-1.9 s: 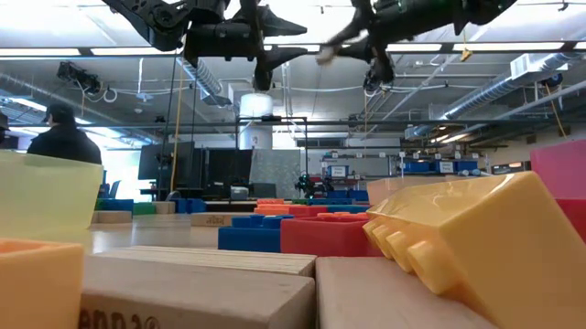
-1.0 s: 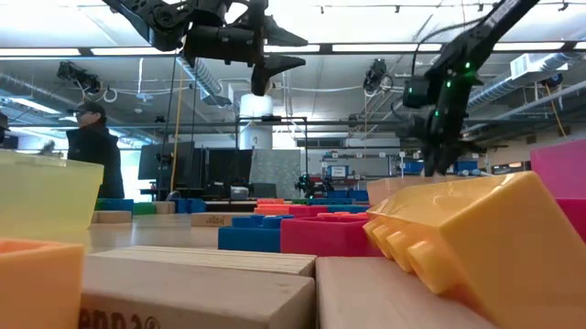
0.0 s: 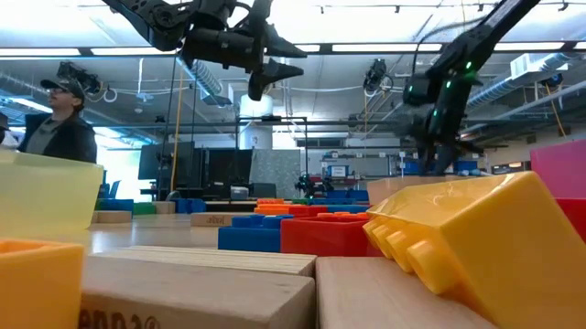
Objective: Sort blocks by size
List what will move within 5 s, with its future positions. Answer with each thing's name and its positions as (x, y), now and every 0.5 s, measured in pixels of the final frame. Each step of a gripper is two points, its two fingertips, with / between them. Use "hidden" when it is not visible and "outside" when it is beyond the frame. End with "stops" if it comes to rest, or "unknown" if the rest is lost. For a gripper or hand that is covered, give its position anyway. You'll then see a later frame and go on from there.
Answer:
small blue building block: (122, 209) (122, 209) (122, 209) (122, 209) (122, 209) (132, 210) (144, 210) stops
robot's left gripper: (303, 73)/(306, 58) (289, 106)/(295, 95) (234, 106)/(241, 100) (167, 136)/(172, 134) (141, 162)/(136, 163) (125, 194)/(114, 196) (128, 204)/(117, 207) (147, 192)/(139, 195) (158, 190)/(151, 194) (145, 207)/(148, 209) (149, 216)/(149, 219)
robot's right gripper: (420, 175)/(432, 178) (415, 106)/(429, 115) (409, 88)/(422, 100) (405, 95)/(418, 106) (403, 95)/(416, 106) stops

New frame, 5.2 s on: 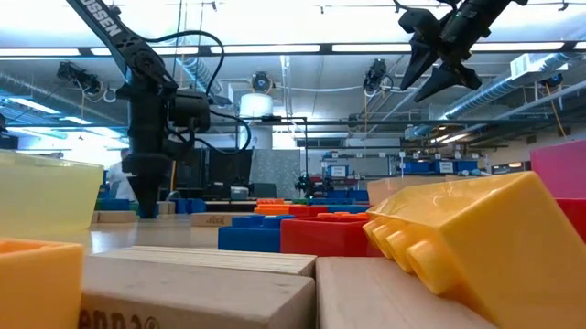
small blue building block: (148, 210) (215, 159) (285, 74) (290, 46) (291, 35) (292, 35) (301, 35) (377, 35) (470, 52) hidden hidden
robot's left gripper: (150, 217)/(149, 219) (219, 170)/(224, 164) (292, 76)/(294, 62) (298, 47)/(298, 32) (298, 42)/(298, 26) (298, 43)/(298, 25) (299, 47)/(299, 25) (300, 44)/(299, 22) (299, 50)/(299, 30) (295, 72)/(297, 54) (288, 80)/(291, 65)
robot's right gripper: (401, 90)/(414, 102) (400, 89)/(412, 100) (364, 39)/(369, 52) (314, 28)/(321, 35) (285, 35)/(297, 37) (284, 42)/(292, 43) (296, 41)/(302, 41) (368, 40)/(376, 44) (471, 67)/(485, 75) outside outside

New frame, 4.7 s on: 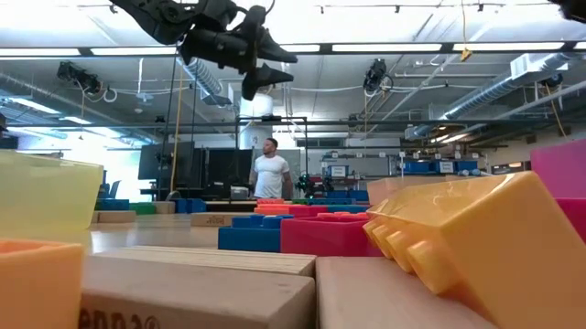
robot's left gripper: (293, 78)/(297, 61) (281, 82)/(283, 68) (260, 79)/(261, 64) (230, 73)/(234, 57) (226, 78)/(230, 60) (226, 77)/(229, 58) (199, 94)/(197, 76) (182, 70)/(169, 45) (180, 66)/(166, 41) (185, 68)/(174, 47) (186, 68)/(175, 48)
robot's right gripper: outside outside outside outside outside outside/(569, 17) outside outside/(514, 43) outside/(566, 63) outside outside

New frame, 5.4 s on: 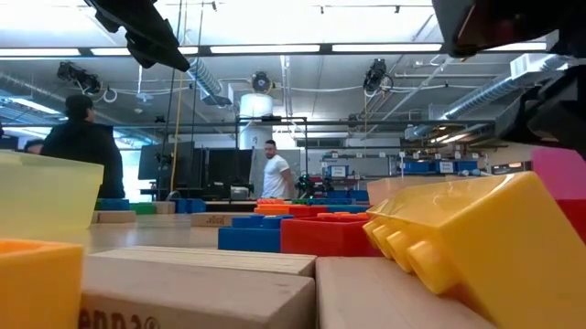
large red building block: (575, 227) (458, 70) (383, 45) (308, 19) (287, 18) (291, 13) (284, 15) (246, 37) (90, 79) (4, 112) hidden
robot's left gripper: (186, 68)/(175, 48) (194, 55)/(185, 29) (251, 3)/outside (272, 17)/outside (293, 24)/(297, 2) (293, 19)/(297, 3) (294, 12)/(297, 2) (249, 40)/(252, 30) (99, 103)/(101, 95) outside outside
robot's right gripper: outside (443, 60)/(447, 88) (333, 17)/(339, 25) (287, 7)/(288, 17) (279, 15)/(279, 25) (280, 12)/(280, 21) (281, 12)/(281, 27) (298, 51)/(300, 78) (305, 66)/(312, 94) (290, 35)/(299, 71) (282, 19)/(295, 59)

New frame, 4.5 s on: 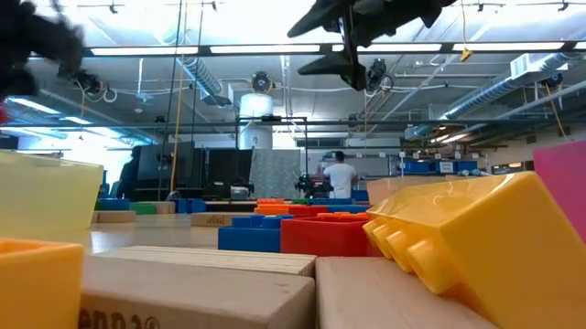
robot's left gripper: outside outside outside outside outside outside (71, 93)/(44, 74) (111, 62)/(88, 41) (115, 47)/(90, 21) stops
robot's right gripper: (288, 33)/(298, 69) (282, 19)/(295, 58) (281, 14)/(294, 55) (281, 14)/(294, 55) (281, 14)/(294, 55) (275, 0)/(286, 40) (229, 22)/(246, 48) (208, 119)/(228, 130) (219, 194)/(235, 197) (214, 206)/(230, 208) (212, 216)/(228, 217)

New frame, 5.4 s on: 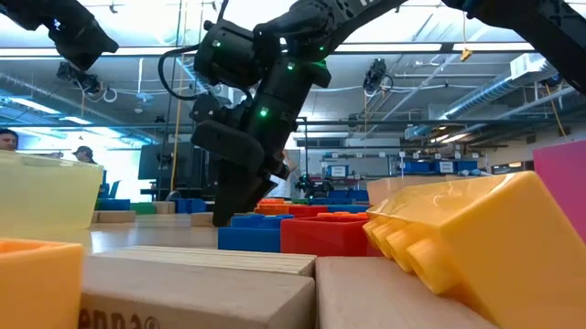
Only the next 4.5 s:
wooden Jenga block: (223, 220) (218, 165) (301, 124) (403, 141) (448, 180) hidden hidden hidden hidden hidden
robot's left gripper: (115, 48)/(91, 21) (117, 43)/(93, 15) (125, 35)/(103, 6) (150, 31)/(150, 11) (150, 34)/(153, 17) (150, 32)/(154, 14) (153, 19)/outside (165, 19)/(176, 2) (189, 59)/(200, 44) (229, 103)/(236, 91)
robot's right gripper: (219, 230)/(231, 229) (215, 155)/(223, 161) (296, 98)/(302, 102) (402, 147)/(411, 149) (442, 194)/(452, 195) (438, 195)/(456, 196) (429, 152)/(442, 156) (429, 132)/(441, 137) stops

